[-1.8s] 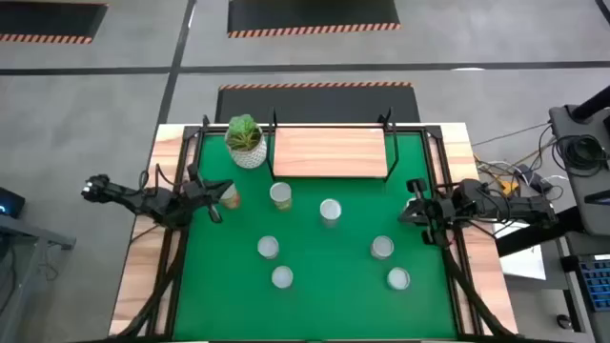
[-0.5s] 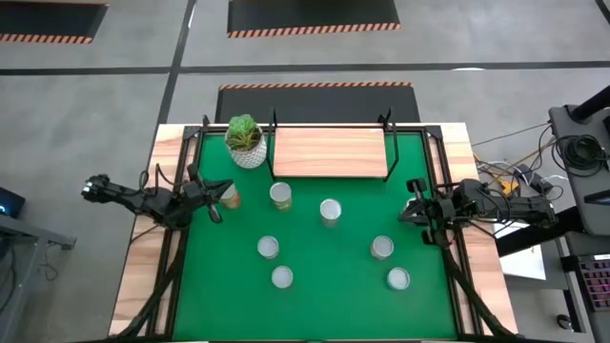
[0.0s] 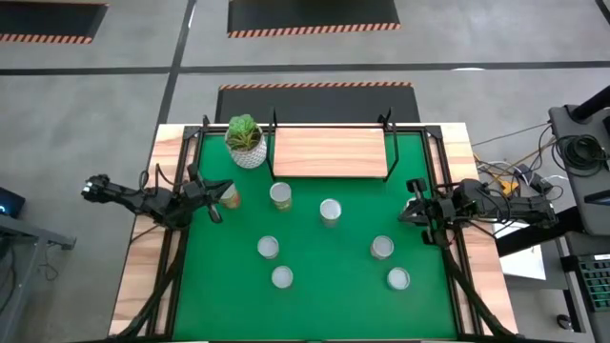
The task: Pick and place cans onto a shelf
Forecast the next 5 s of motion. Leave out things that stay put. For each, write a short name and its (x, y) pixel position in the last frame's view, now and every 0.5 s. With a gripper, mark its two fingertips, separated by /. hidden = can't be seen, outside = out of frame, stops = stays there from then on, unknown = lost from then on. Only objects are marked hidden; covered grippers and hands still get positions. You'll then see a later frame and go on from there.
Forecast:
robot's left gripper: (233, 181)/(233, 181) (233, 181)/(233, 181) (233, 181)/(233, 181) (233, 181)/(233, 181) (233, 181)/(233, 181) (233, 181)/(233, 181) (234, 184)/(234, 184) (223, 179)/(223, 179) (208, 166)/(208, 166) (230, 173)/(230, 173) (252, 186)/(252, 186)
robot's right gripper: (394, 222)/(394, 222) (394, 222)/(394, 222) (394, 222)/(394, 222) (394, 222)/(394, 222) (394, 222)/(394, 222) (394, 222)/(394, 222) (396, 219)/(396, 219) (396, 210)/(396, 210) (378, 176)/(378, 176) (352, 171)/(352, 171) (345, 196)/(345, 196)

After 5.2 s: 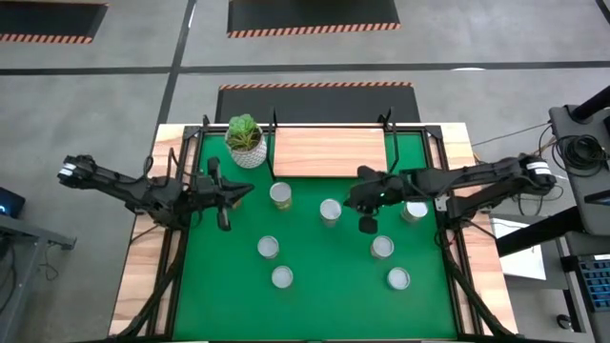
silver-topped can with grey label: (330, 212) (330, 212) (330, 212) (330, 212) (330, 212) (330, 212) (327, 212) (324, 206) (318, 189) (314, 160) (312, 159)
robot's right gripper: (343, 205)/(343, 205) (329, 208)/(329, 208) (321, 211)/(321, 205) (335, 222)/(335, 201) (344, 227)/(345, 206) (332, 219)/(335, 199) (332, 217)/(333, 201) (330, 213)/(331, 198) (319, 191)/(321, 176) (313, 160)/(316, 146) (313, 161)/(317, 147)

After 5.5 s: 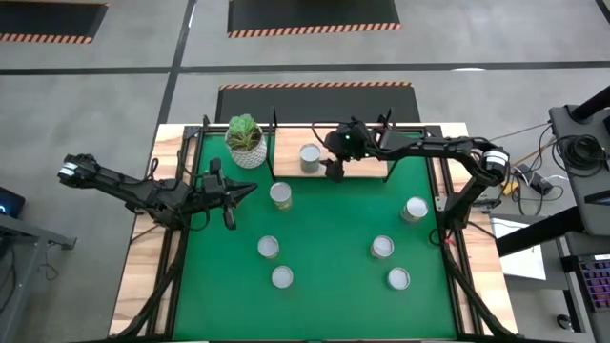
silver-topped can with grey label: (310, 158) (309, 158) (301, 157) (295, 158) stops
robot's left gripper: (257, 185)/(257, 185) (257, 185)/(257, 185) (257, 185)/(257, 185) (257, 185)/(257, 185) (257, 184)/(257, 184) (257, 184)/(257, 184) (257, 184)/(257, 184) (257, 184)/(257, 184) (256, 200)/(256, 200) (261, 207)/(261, 207) (264, 199)/(264, 199)
robot's right gripper: (319, 161)/(324, 147) (322, 165)/(323, 160) (314, 155)/(314, 155) (308, 155)/(308, 155) (305, 161)/(305, 161) (307, 156)/(307, 156) (301, 150)/(301, 150) (300, 149)/(300, 148) (308, 190)/(308, 190) (301, 198)/(301, 198) (295, 200)/(298, 186)

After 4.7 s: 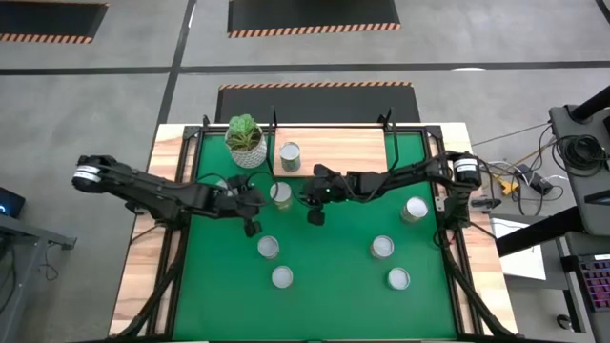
can with yellow-green label: (281, 196) (281, 196) (281, 197) (282, 202) (301, 183) (318, 159) (319, 153) (319, 146) (319, 144) (318, 144) (313, 144)
robot's right gripper: (298, 197)/(299, 192) (291, 204)/(294, 185) (281, 208)/(282, 187) (280, 211)/(280, 195) (297, 203)/(301, 187) (319, 158)/(330, 145) (315, 145)/(325, 134) (313, 150)/(326, 137) (334, 153)/(344, 141) (334, 145)/(335, 144) (324, 141)/(324, 141)

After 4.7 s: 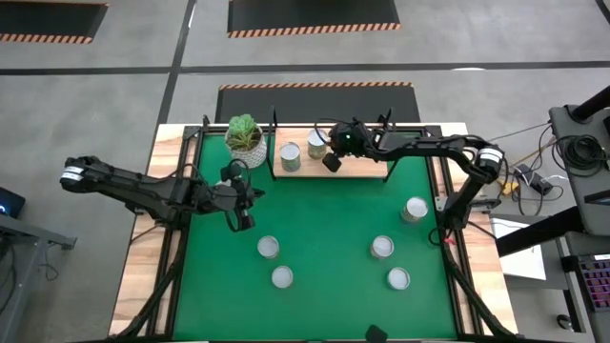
can with yellow-green label: (317, 144) (311, 144) (304, 144) (298, 144) (294, 143) (292, 143) stops
robot's left gripper: (264, 192)/(264, 192) (265, 192)/(265, 192) (265, 192)/(265, 192) (265, 192)/(265, 192) (265, 192)/(265, 192) (265, 192)/(265, 192) (265, 192)/(265, 192) (265, 192)/(265, 192) (265, 192)/(265, 192) (265, 192)/(265, 192) (266, 205)/(266, 205)
robot's right gripper: (328, 141)/(328, 141) (326, 141)/(326, 141) (316, 138)/(316, 137) (312, 137)/(312, 137) (303, 133)/(303, 133) (300, 130)/(300, 130) (300, 130)/(300, 130) (302, 134)/(302, 133) (298, 131)/(298, 130) (308, 143)/(308, 143) (316, 203)/(316, 203)

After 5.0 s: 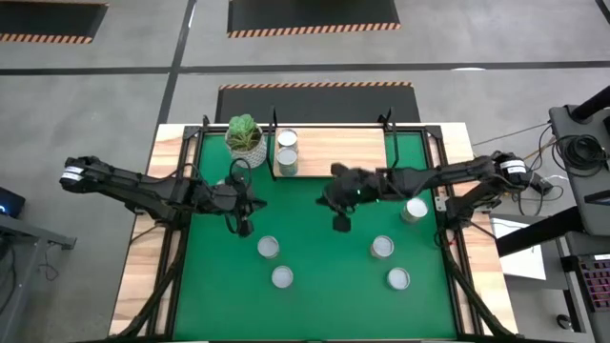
short silver can: (269, 248) (269, 248) (269, 248) (271, 246) (274, 245) (278, 242) (290, 222) (312, 175) (315, 166) stops
robot's left gripper: (266, 205)/(266, 205) (246, 251)/(246, 251) (255, 261)/(255, 261) (266, 254)/(266, 254) (269, 249)/(269, 249) (270, 249)/(270, 249) (275, 248)/(275, 248) (276, 220)/(276, 220) (271, 205)/(271, 205) stops
robot's right gripper: (316, 203)/(316, 203) (324, 222)/(324, 221) (318, 226)/(317, 221) (302, 239)/(300, 222) (286, 252)/(282, 233) (281, 250)/(277, 235) (294, 229)/(291, 214) (315, 174)/(319, 160) (313, 169)/(318, 156) (316, 169)/(322, 153) (325, 172)/(330, 156)

